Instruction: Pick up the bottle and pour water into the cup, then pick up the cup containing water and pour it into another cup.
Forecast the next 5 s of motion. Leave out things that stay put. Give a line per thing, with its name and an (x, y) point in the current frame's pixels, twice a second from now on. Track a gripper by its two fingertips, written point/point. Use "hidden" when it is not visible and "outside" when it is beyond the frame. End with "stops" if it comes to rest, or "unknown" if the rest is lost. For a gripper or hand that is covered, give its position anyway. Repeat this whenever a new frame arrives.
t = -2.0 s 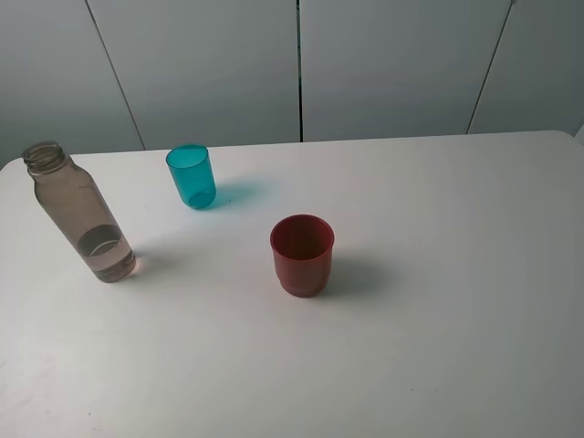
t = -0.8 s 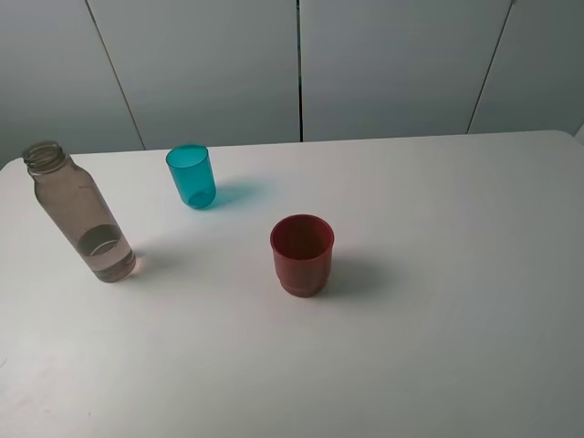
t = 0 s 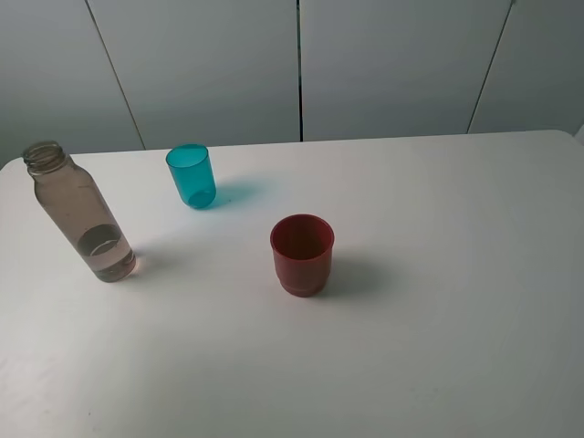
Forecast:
translucent brown bottle: (81, 214) (81, 214) (81, 214) (81, 214) (81, 214) (81, 214) (81, 214) (81, 214) (81, 213) (94, 204) (98, 202)
black robot gripper: outside (5, 218)/(73, 231) (9, 206)/(78, 217) (0, 191)/(53, 201) (0, 186)/(50, 196) (0, 197)/(59, 207) (21, 197)/(85, 206) (44, 200)/(106, 210) (57, 197)/(117, 206) (79, 197)/(131, 204) (86, 196)/(134, 203)

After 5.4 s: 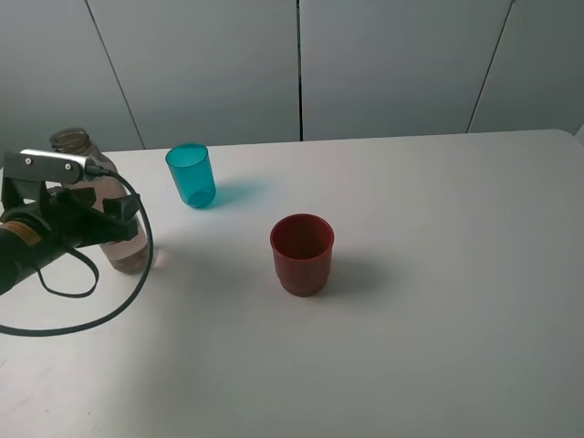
translucent brown bottle: (102, 201) (97, 175) (85, 152) (79, 151) (78, 150) (84, 144) (92, 135) (99, 129) (103, 128) (106, 119) (108, 118)
black robot gripper: (92, 194)/(137, 202) (85, 170)/(133, 178) (72, 138)/(117, 159) (75, 133)/(109, 167) (77, 129)/(108, 165) (85, 122)/(108, 161) (92, 112)/(108, 154) (101, 107)/(108, 151) (109, 107)/(108, 154) (114, 98)/(109, 146) (119, 97)/(109, 144)

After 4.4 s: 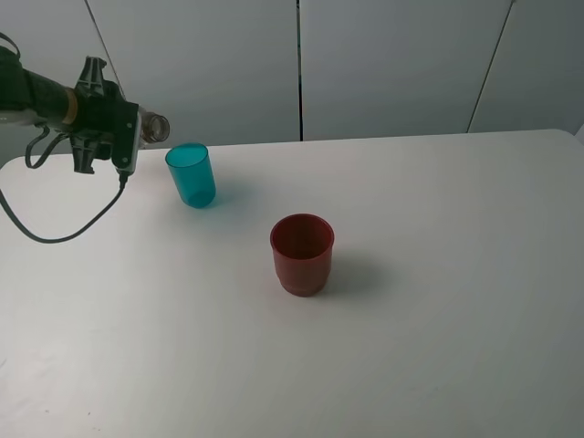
translucent brown bottle: (105, 120) (107, 118) (108, 115) (109, 114) (109, 107) (110, 103) (111, 100) (111, 97) (114, 98) (116, 99) (117, 94)
black robot gripper: (112, 99)/(109, 147) (118, 97)/(109, 145) (121, 95)/(109, 142) (123, 94)/(108, 141) (124, 87)/(108, 133) (125, 83)/(108, 129) (126, 80)/(108, 126) (125, 77)/(109, 123) (128, 78)/(111, 123) (130, 79)/(113, 124) (131, 75)/(112, 119)

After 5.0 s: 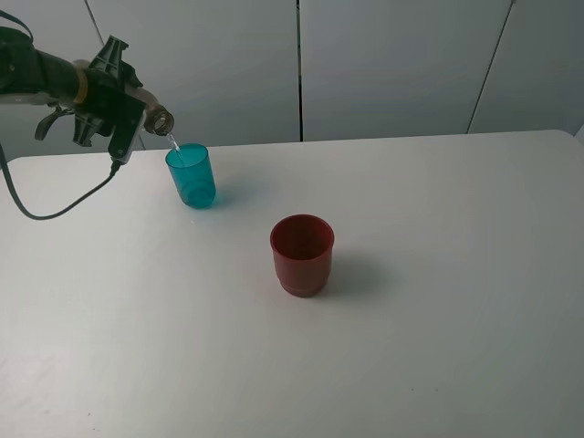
translucent brown bottle: (117, 94) (118, 93) (119, 91) (118, 88) (119, 78) (123, 75) (128, 73) (130, 72) (134, 75) (135, 100) (133, 133)
black robot gripper: (131, 75)/(112, 119) (134, 75)/(111, 116) (136, 75)/(110, 114) (137, 72)/(109, 110) (138, 63)/(110, 101) (142, 60)/(114, 98) (148, 59)/(116, 96) (151, 60)/(115, 94) (151, 58)/(128, 99) (144, 85)/(146, 121) (133, 122)/(160, 147)

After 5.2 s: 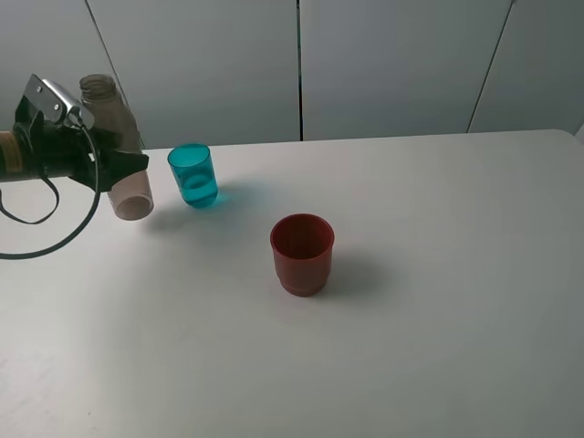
translucent brown bottle: (118, 148) (95, 145) (88, 158) (61, 162) (71, 163) (81, 164) stops
black robot gripper: (120, 138)/(147, 161) (95, 135)/(128, 153) (89, 148)/(121, 164) (62, 152)/(95, 166) (65, 153)/(100, 168) (68, 154)/(104, 169) (61, 140)/(100, 154) (21, 70)/(65, 87) (19, 36)/(60, 52) (77, 82)/(124, 95) (136, 128)/(188, 139)

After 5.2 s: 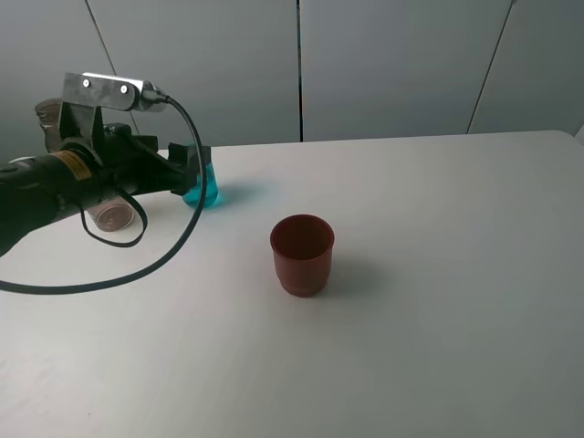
translucent teal cup: (193, 176) (193, 176) (193, 176) (193, 176) (195, 176) (198, 174) (200, 172) (202, 172) (210, 162) (219, 152) (224, 146)
black robot gripper: (154, 142)/(208, 152) (157, 165)/(209, 173) (155, 183)/(206, 189) (166, 187)/(215, 194) (170, 188)/(217, 196) (176, 183)/(222, 189) (182, 174)/(226, 179) (185, 168)/(227, 173) (195, 156)/(237, 165) (207, 143)/(248, 157) (214, 135)/(255, 152)

